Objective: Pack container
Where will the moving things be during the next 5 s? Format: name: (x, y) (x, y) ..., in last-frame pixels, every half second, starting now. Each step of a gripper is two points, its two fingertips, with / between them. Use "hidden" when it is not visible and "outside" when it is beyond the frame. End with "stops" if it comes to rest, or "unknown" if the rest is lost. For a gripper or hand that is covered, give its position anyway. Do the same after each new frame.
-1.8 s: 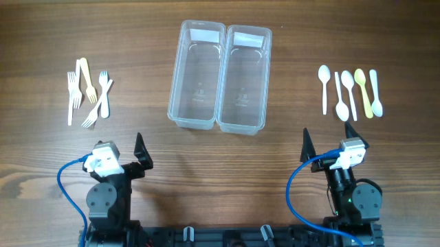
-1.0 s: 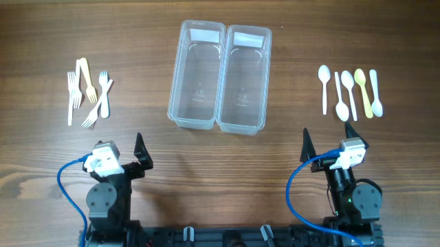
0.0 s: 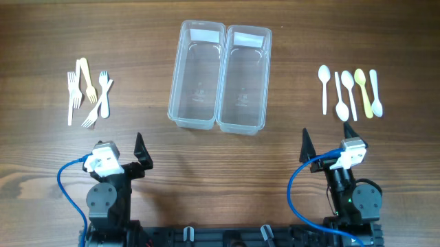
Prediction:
white plastic spoon: (324, 89) (324, 89) (324, 89) (324, 89) (324, 89) (324, 89) (326, 89) (324, 90) (288, 81) (257, 77) (255, 89)
robot's right gripper: (306, 129)/(343, 123) (338, 84)/(385, 82) (320, 71)/(351, 67) (324, 86)/(336, 85) (317, 92)/(330, 92) (323, 91)/(335, 92) (320, 89)/(330, 90) (323, 92)/(324, 92) (319, 57)/(320, 57) (249, 75)/(249, 75) (244, 76)/(270, 72)

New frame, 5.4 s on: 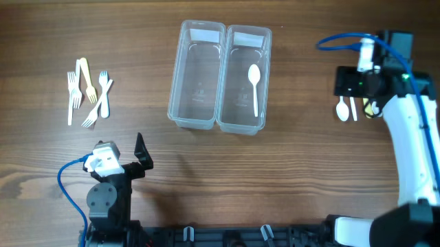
white plastic spoon: (341, 98) (341, 98) (341, 98) (337, 84) (317, 69) (255, 70) (240, 91) stops
robot's right gripper: (339, 80)/(371, 81) (345, 95)/(353, 96) (340, 96)/(349, 97) (338, 98)/(339, 99) (311, 63)/(312, 63) (243, 69)/(243, 69) (273, 66)/(293, 64) (350, 84)/(368, 86) (342, 93)/(358, 93) (343, 95)/(359, 96) (341, 93)/(353, 94)

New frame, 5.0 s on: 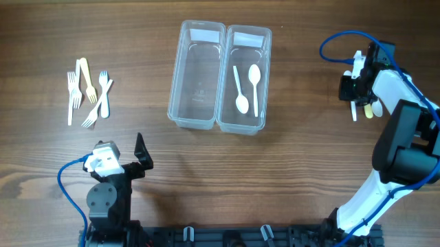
white plastic spoon: (350, 93) (344, 95) (304, 53) (282, 62) (260, 72) (239, 81) stops
yellow plastic spoon: (364, 93) (364, 93) hidden hidden hidden (364, 93) (364, 93) (364, 93) (364, 93) (362, 93) (355, 84)
robot's right gripper: (341, 93)/(353, 94) (343, 93)/(343, 93) (298, 52)/(299, 52) (236, 65)/(248, 63) (303, 65)/(324, 64) (363, 73)/(382, 75) (350, 88)/(365, 87) (357, 85)/(371, 84) (356, 91)/(368, 91) (356, 92)/(366, 93) (359, 92)/(360, 92)

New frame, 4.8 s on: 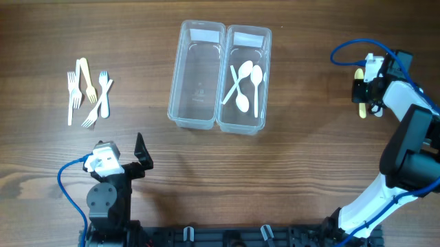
white plastic spoon: (239, 81) (239, 81) (239, 81) (235, 79) (232, 76) stops
yellow plastic spoon: (360, 93) (348, 71) (262, 56) (251, 74) stops
bluish-white plastic spoon: (375, 94) (375, 94) (375, 94) (375, 94) (375, 94) (375, 94) (375, 94) (373, 93) (366, 92) (350, 68) (249, 67)
robot's right gripper: (359, 92)/(360, 92) (346, 64)/(346, 64) (258, 56)/(258, 56) (236, 69)/(253, 66) (328, 45)/(351, 46) (379, 81)/(399, 87) (364, 92)/(381, 94) (363, 90)/(381, 92) (363, 88)/(365, 88) (347, 58)/(348, 59) (244, 59)/(246, 59)

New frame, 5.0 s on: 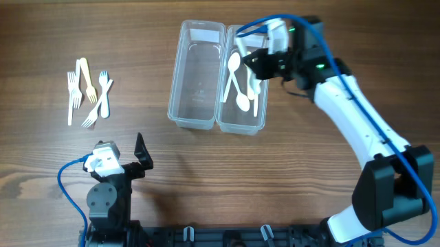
bluish-white plastic spoon: (249, 67) (240, 77) (234, 101) stops
robot's left gripper: (102, 142)/(138, 134) (102, 142)/(138, 134) (102, 142)/(138, 134) (102, 142)/(138, 134) (102, 142)/(138, 134) (126, 125)/(160, 132) (103, 82)/(143, 76) (107, 86)/(143, 79) (94, 100)/(116, 93) (88, 90)/(108, 86) (95, 98)/(107, 96)
robot's right gripper: (244, 59)/(246, 59) (232, 61)/(247, 59) (272, 53)/(300, 52) (299, 52)/(331, 52) stops

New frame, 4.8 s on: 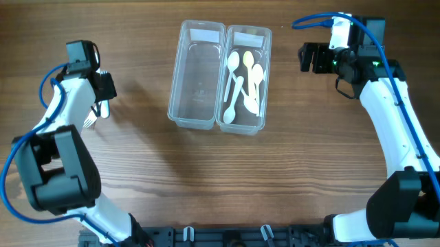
white plastic fork: (97, 106) (97, 106) (97, 106) (92, 106) (88, 106) stops
robot's left gripper: (92, 94)/(104, 92) (91, 102)/(105, 100) (92, 105)/(105, 102) (84, 107)/(101, 103) (78, 110)/(100, 102) (83, 102)/(109, 94) (93, 90)/(117, 86) (98, 87)/(117, 86) (103, 91)/(112, 90) (111, 85)/(117, 85) (100, 80)/(128, 81)

